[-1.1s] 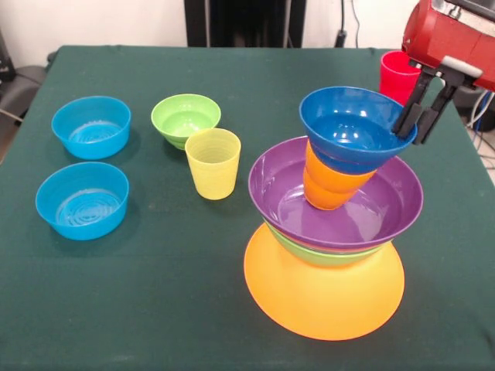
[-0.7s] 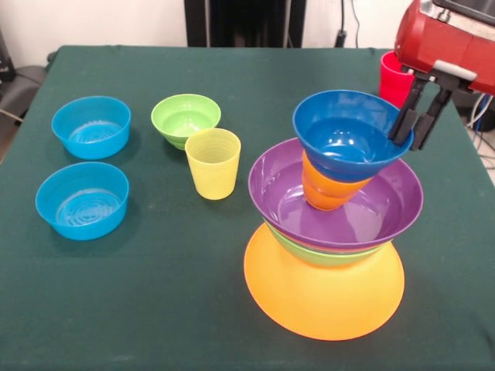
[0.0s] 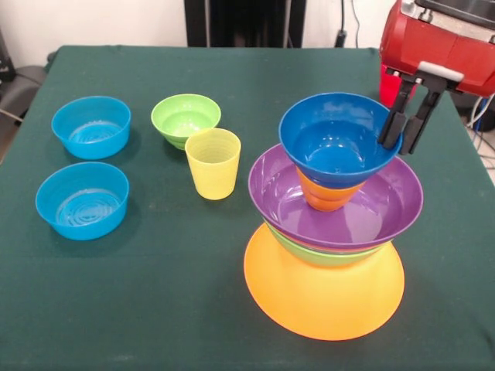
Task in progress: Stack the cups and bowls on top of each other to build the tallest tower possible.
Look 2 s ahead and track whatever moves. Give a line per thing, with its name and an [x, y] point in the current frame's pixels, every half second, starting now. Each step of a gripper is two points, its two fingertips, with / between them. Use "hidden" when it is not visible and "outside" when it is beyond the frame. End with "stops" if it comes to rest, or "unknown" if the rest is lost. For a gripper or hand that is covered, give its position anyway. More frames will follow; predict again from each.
dark blue bowl: [340, 140] [344, 135] [343, 124] [336, 117] [330, 117]
orange cup: [329, 179] [333, 176] [336, 170] [332, 166] [326, 165]
gripper: [401, 150]/[401, 150] [408, 145]/[408, 145] [402, 128]/[402, 128] [394, 124]/[394, 124] [386, 125]/[386, 125]

